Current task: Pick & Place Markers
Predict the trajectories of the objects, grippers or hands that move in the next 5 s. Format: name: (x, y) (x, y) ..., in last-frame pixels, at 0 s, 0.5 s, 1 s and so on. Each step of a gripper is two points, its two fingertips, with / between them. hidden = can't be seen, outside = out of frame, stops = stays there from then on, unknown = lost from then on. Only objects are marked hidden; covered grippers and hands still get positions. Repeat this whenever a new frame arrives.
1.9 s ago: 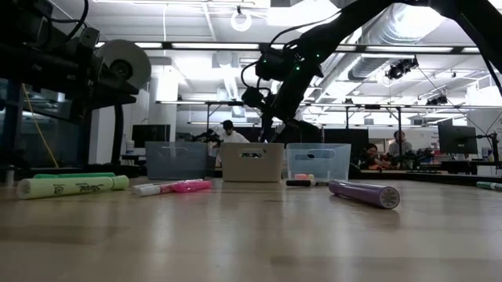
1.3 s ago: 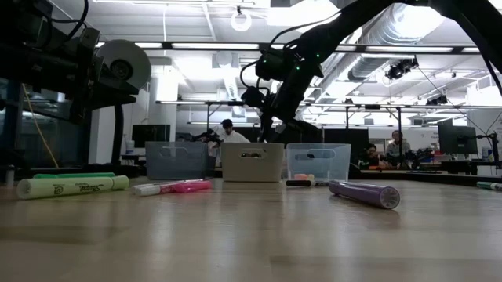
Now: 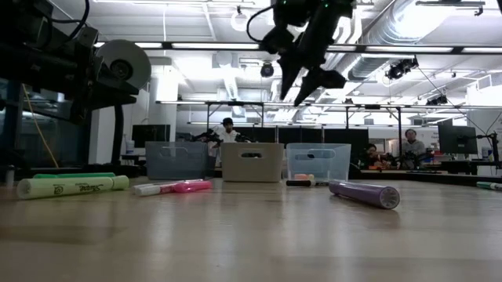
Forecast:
purple marker: (364, 193) (364, 193) (364, 193) (364, 193) (364, 193) (366, 193) (371, 193) (377, 193) (381, 193) (388, 192) (395, 186)
robot's right gripper: (284, 98)/(295, 105) (295, 93)/(308, 98) (331, 103)/(346, 108) (370, 133)/(390, 140) (345, 153)/(366, 159) (338, 176)/(362, 181) (359, 202)/(384, 205) (375, 218)/(397, 218) (385, 219)/(397, 219) (375, 202)/(385, 202) (378, 193)/(390, 193)

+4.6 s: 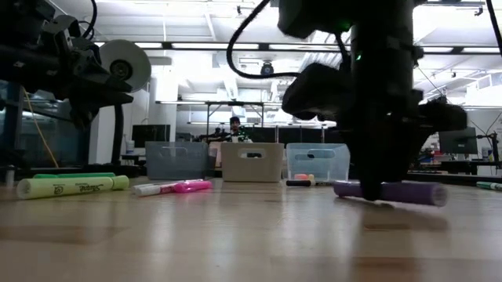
purple marker: (390, 192) (397, 185) (342, 141) (286, 98) (270, 102) (271, 109) (261, 126) (254, 138) (254, 145) (253, 152) hidden
robot's right gripper: (377, 198)/(387, 197) (380, 193)/(391, 193) (349, 150)/(360, 154) (273, 91)/(281, 97) (261, 103)/(268, 108) (266, 109)/(271, 112) (252, 120)/(257, 123) (245, 129)/(250, 132) (251, 140)/(257, 142) (246, 148)/(252, 150) (248, 149)/(257, 152)

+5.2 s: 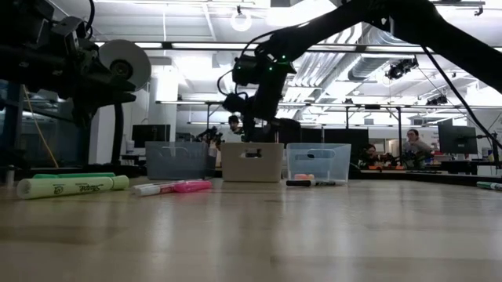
robot's left gripper: (135, 98)/(135, 89) (135, 98)/(135, 89) (134, 97)/(134, 87) (135, 97)/(134, 88) (136, 97)/(137, 89) (125, 103)/(129, 98) (103, 136)/(107, 135) (64, 151)/(77, 153) (46, 170)/(63, 177) (56, 177)/(72, 183) (43, 190)/(59, 195)
robot's right gripper: (247, 146)/(257, 149) (250, 118)/(259, 121) (261, 96)/(269, 98) (273, 88)/(281, 91) (316, 93)/(322, 98) (320, 102)/(326, 106) (321, 102)/(327, 107) (322, 102)/(328, 107) (322, 102)/(329, 108) (324, 101)/(330, 106) (328, 101)/(334, 107)

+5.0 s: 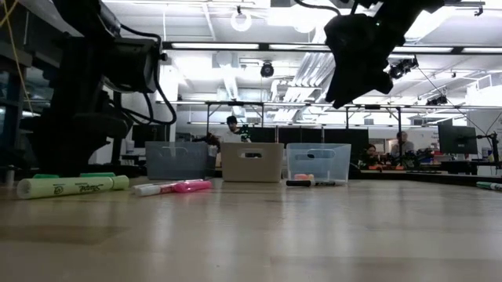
green marker: (74, 178) (82, 178) (106, 172) (182, 113) (236, 61) (255, 34) (256, 34) (256, 36) (256, 39) (258, 46) (262, 55)
robot's left gripper: (43, 190)/(59, 195) (47, 192)/(52, 194) (87, 178)/(90, 178) (165, 134)/(168, 133) (236, 66)/(239, 63) (248, 51)/(250, 49) (248, 51)/(251, 48) (248, 51)/(251, 48) (248, 52)/(252, 47) (232, 63)/(236, 60) (189, 67)/(194, 66)
robot's right gripper: (328, 101)/(334, 107) (329, 102)/(335, 107) (329, 102)/(335, 107) (304, 73)/(308, 82) (277, 29)/(278, 41) (270, 10)/(272, 25) (261, 5)/(263, 19) (262, 8)/(262, 14) (262, 9)/(262, 15) (263, 20)/(264, 26) (266, 35)/(268, 40)

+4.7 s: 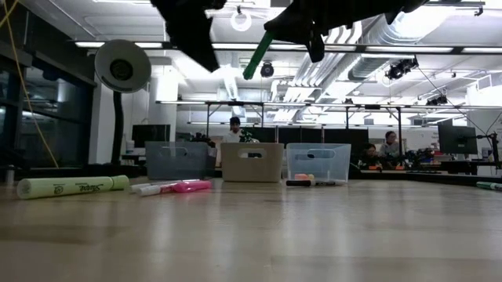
green marker: (260, 52) (263, 57) (254, 85) (254, 107) (254, 130) (255, 145) (257, 147) (259, 148) hidden hidden hidden
robot's left gripper: (210, 73)/(215, 72) (174, 69)/(180, 66) (160, 54)/(163, 40) (131, 33)/(127, 12) (120, 41)/(114, 19) (119, 45)/(112, 24) (117, 52)/(111, 32) (118, 54)/(112, 34) stops
robot's right gripper: (265, 27)/(266, 32) (267, 34)/(268, 39) (254, 64)/(257, 68) (245, 100)/(249, 104) (247, 128)/(252, 131) (254, 136)/(259, 138) (261, 139)/(266, 141) (259, 139)/(264, 141) (256, 145)/(261, 147) (253, 151)/(258, 153) (250, 150)/(259, 153)

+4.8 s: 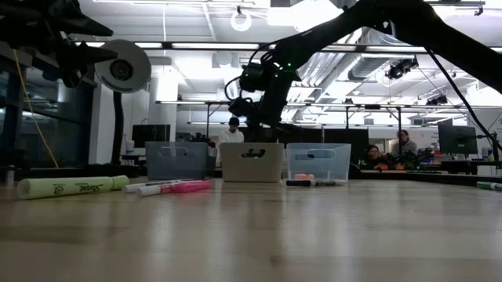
robot's left gripper: (118, 56)/(114, 36) (118, 56)/(114, 36) (118, 57)/(113, 37) (115, 57)/(109, 36) (112, 56)/(105, 34) (108, 58)/(100, 36) (108, 58)/(99, 36) (108, 62)/(99, 41) (109, 63)/(102, 42) (104, 69)/(97, 48) (103, 68)/(94, 47)
robot's right gripper: (251, 150)/(259, 153) (249, 136)/(257, 139) (247, 108)/(255, 113) (256, 92)/(262, 97) (282, 92)/(284, 96) (313, 94)/(320, 97) (378, 132)/(390, 132) (452, 149)/(470, 148) (470, 159)/(489, 156) (461, 159)/(483, 158) outside

